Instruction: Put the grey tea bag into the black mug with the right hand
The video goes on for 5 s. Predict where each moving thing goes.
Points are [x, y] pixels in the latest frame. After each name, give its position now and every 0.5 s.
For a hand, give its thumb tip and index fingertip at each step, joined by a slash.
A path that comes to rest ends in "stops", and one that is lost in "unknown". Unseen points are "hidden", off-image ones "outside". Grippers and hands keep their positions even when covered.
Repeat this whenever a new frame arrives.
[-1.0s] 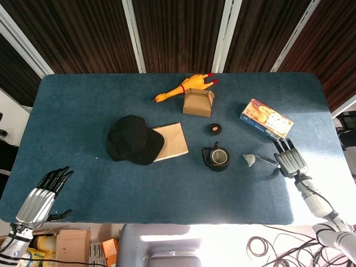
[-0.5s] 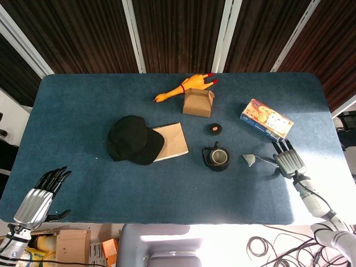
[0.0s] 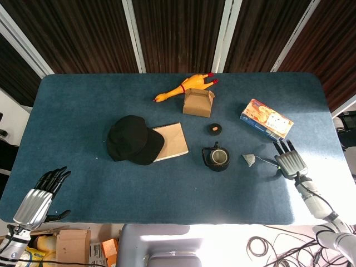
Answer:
grey tea bag: [249, 160] [249, 160] [249, 160] [249, 160] [238, 161] [226, 154] [223, 157] [220, 156] stops
right robot hand: [280, 168]/[278, 164] [279, 167]/[278, 165] [276, 161]/[274, 159] [269, 151]/[268, 148] [252, 143]/[251, 140] [238, 141]/[237, 137] [233, 144]/[232, 141] [233, 148]/[232, 145] [237, 161]/[235, 159] [241, 171]/[238, 168] [245, 171]/[236, 157]

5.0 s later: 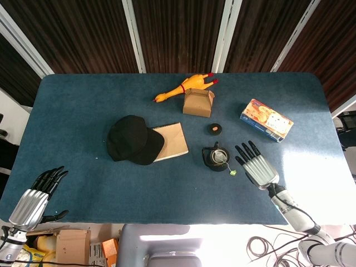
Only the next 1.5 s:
right robot hand: [245, 171]/[236, 157] [237, 170]/[228, 154] [231, 169]/[222, 155] [232, 168]/[223, 153]

